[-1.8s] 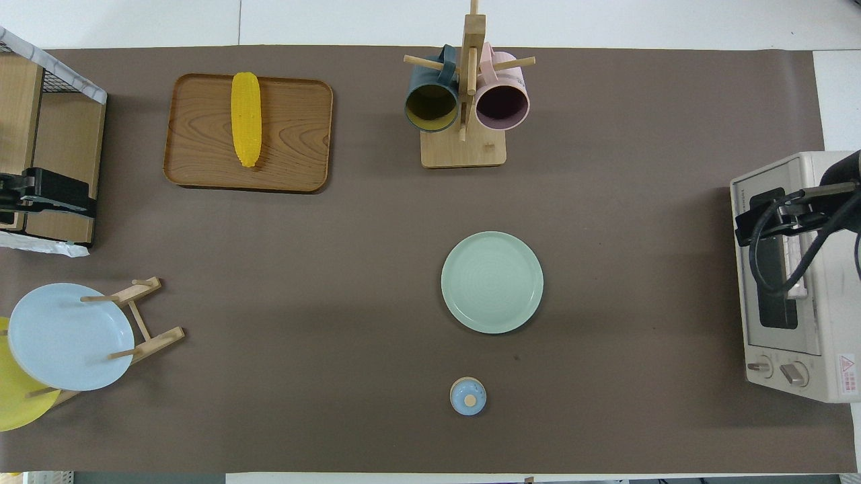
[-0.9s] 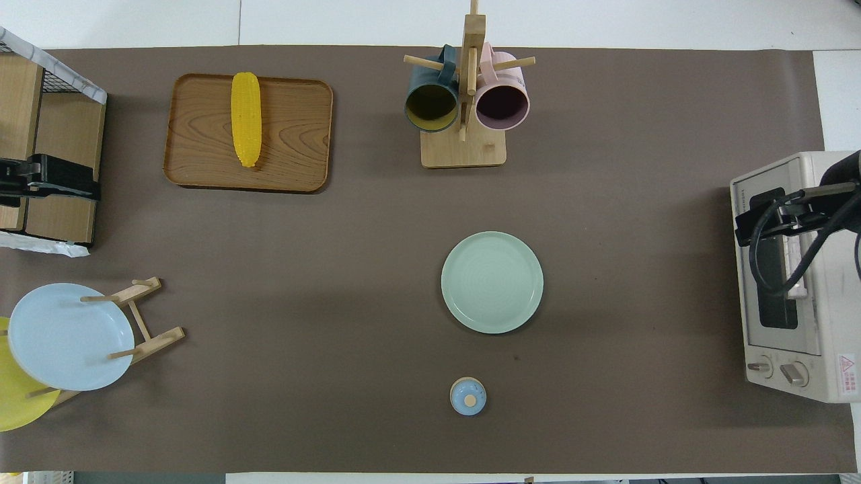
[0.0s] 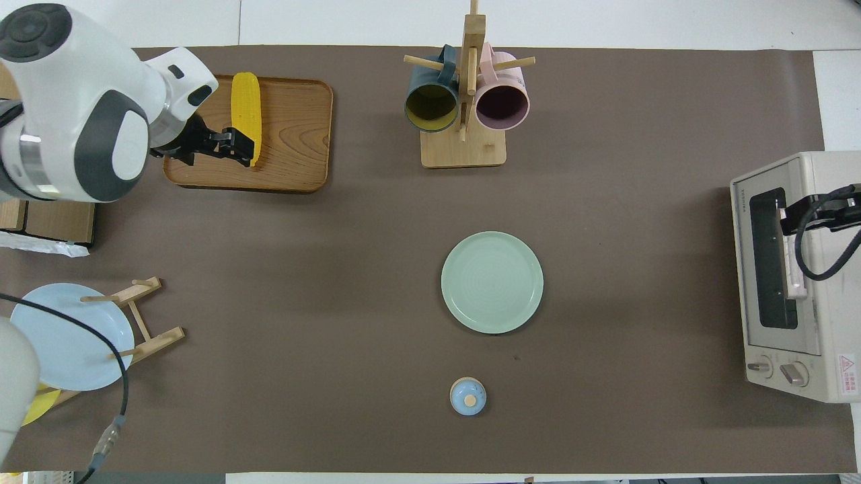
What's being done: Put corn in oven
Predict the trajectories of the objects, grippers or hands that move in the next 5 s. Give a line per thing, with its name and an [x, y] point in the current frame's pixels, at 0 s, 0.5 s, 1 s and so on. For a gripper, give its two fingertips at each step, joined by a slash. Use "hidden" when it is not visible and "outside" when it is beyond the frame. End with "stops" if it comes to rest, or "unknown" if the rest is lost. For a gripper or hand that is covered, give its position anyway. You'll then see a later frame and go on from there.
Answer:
yellow corn cob: [246, 120] [246, 120] [246, 120] [246, 120] [236, 119] [233, 148] [331, 214] [433, 280] [478, 295] [490, 288] [488, 284]
toaster oven door: [776, 255] [776, 255] [776, 255] [776, 255] [772, 255] [750, 258] [728, 260] [707, 262] [700, 263] stops
robot's left gripper: [243, 159]/[191, 158] [264, 119]/[217, 118] [268, 117]/[223, 116] [267, 113]/[226, 113] [259, 113]/[233, 114] [250, 137]/[217, 141] [362, 227]/[328, 233] [452, 266]/[420, 271] [494, 282]/[465, 285] [504, 274]/[477, 277] [504, 271]/[470, 276]
robot's right gripper: [834, 223]/[787, 227] [785, 254]/[784, 254] [800, 257]/[800, 257] [798, 261]/[798, 261] [795, 261]/[795, 261] [749, 261]/[748, 261] [688, 255]/[688, 255] [660, 255]/[659, 255] [651, 257]/[651, 257] [641, 261]/[641, 261] [636, 238]/[627, 239]

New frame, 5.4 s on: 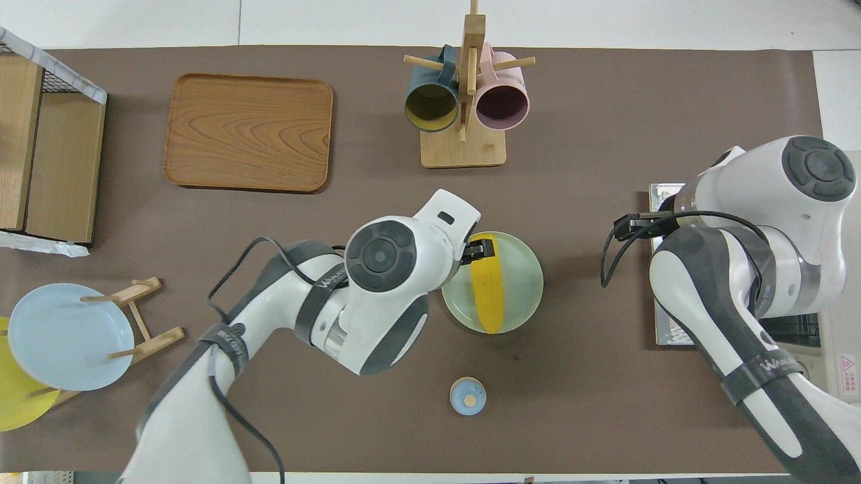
yellow corn cob: [486, 282] [486, 282] [486, 282] [486, 282] [486, 282] [486, 282] [491, 283] [521, 276] [556, 254] hidden hidden
light green plate: [492, 281] [492, 281] [492, 281] [492, 281] [492, 281] [492, 281] [496, 281] [518, 273] [545, 250] hidden hidden
robot's left gripper: [475, 248]/[425, 260] [329, 199]/[274, 214] [164, 183]/[100, 191] [114, 203]/[45, 202] [103, 204]/[34, 202] [103, 187]/[33, 193] [114, 187]/[43, 193] [109, 187]/[38, 194] [95, 188]/[21, 192] [86, 197]/[11, 201] [86, 206]/[10, 210]
robot's right gripper: [662, 234]/[621, 235] [630, 226]/[576, 233] [530, 247]/[472, 251] [439, 274]/[388, 276] [442, 278]/[412, 279] [452, 290]/[423, 290] [452, 297]/[437, 298] [468, 281]/[467, 281] [548, 245]/[547, 245] [640, 262]/[638, 262] [703, 266]/[701, 266]

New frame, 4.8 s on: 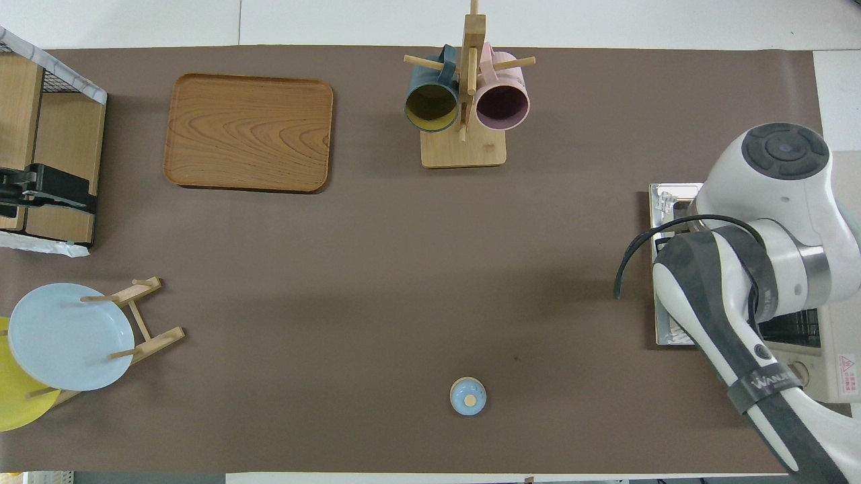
toaster oven door: [697, 263] [697, 263] [697, 263] [697, 263] [697, 263] [697, 263] [697, 263] [697, 263] [697, 263] [708, 262] [741, 258]
robot's right gripper: [687, 262]/[685, 262] [713, 270]/[711, 270] [726, 273]/[722, 273] [741, 267]/[702, 269] [705, 261]/[677, 264] [640, 282]/[639, 282] [642, 298]/[642, 298] [649, 302]/[648, 302] [649, 303]/[648, 303] [661, 300]/[661, 300] [736, 281]/[734, 281]

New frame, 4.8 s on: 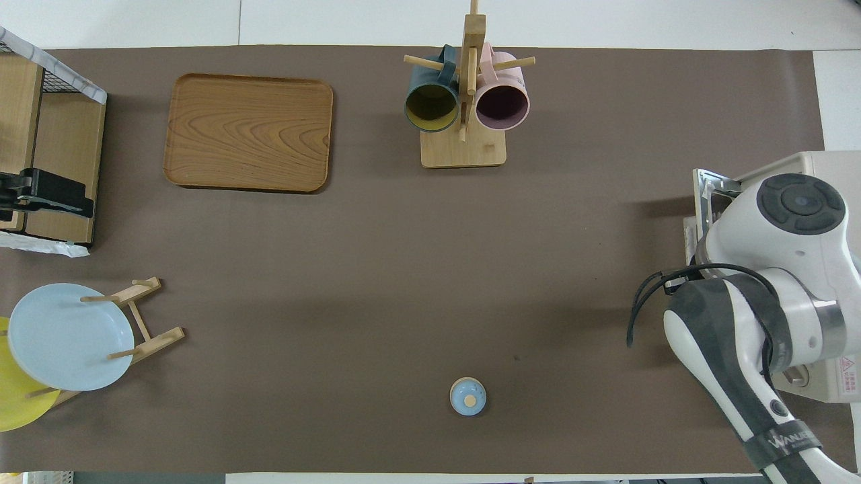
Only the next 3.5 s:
toaster oven door: [721, 259] [772, 256] stops
robot's right gripper: [694, 292]/[693, 292] [791, 272]/[788, 273] [799, 259]/[789, 261] [748, 239]/[720, 246] [769, 235]/[703, 250] [771, 226]/[702, 237] [781, 222]/[711, 230] [788, 226]/[718, 233]

